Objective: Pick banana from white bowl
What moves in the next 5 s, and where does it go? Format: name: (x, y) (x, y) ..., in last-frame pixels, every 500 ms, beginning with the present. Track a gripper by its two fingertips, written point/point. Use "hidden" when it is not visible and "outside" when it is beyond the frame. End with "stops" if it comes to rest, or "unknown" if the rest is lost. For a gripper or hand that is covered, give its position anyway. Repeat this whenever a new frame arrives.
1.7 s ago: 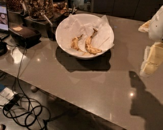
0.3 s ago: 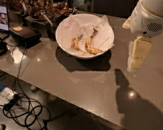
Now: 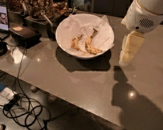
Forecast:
robot gripper: (123, 64)/(122, 23) (115, 57)/(123, 20) (108, 53)/(120, 19) (101, 52)/(114, 20) (100, 51)/(113, 20) (95, 50)/(110, 22) (92, 48)/(110, 26) (91, 46)/(111, 29) (91, 45)/(109, 31) (90, 45)/(106, 32) (88, 45)/(104, 32)

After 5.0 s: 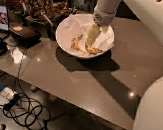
robot gripper: (88, 45)/(104, 32) (88, 46)/(102, 34) (88, 47)/(100, 37) (88, 47)/(98, 38) (87, 47)/(97, 38) (87, 47)/(95, 39) (86, 48)/(95, 40) (86, 50)/(94, 42) (86, 51)/(93, 44) (87, 52)/(93, 46) (88, 51)/(92, 45)

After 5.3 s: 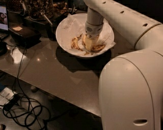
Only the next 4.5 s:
larger spotted banana: (91, 44) (93, 43) (95, 41) (94, 39) (91, 39) (90, 39) (85, 42) (82, 43) (80, 45) (73, 49)
robot gripper: (89, 51)/(92, 44) (91, 50)/(95, 43) (93, 49)/(97, 42) (92, 48)/(95, 41) (90, 48)/(93, 41) (89, 48)/(92, 41) (85, 52)/(88, 44) (83, 54)/(86, 46) (81, 56)/(84, 47) (75, 62)/(78, 51)

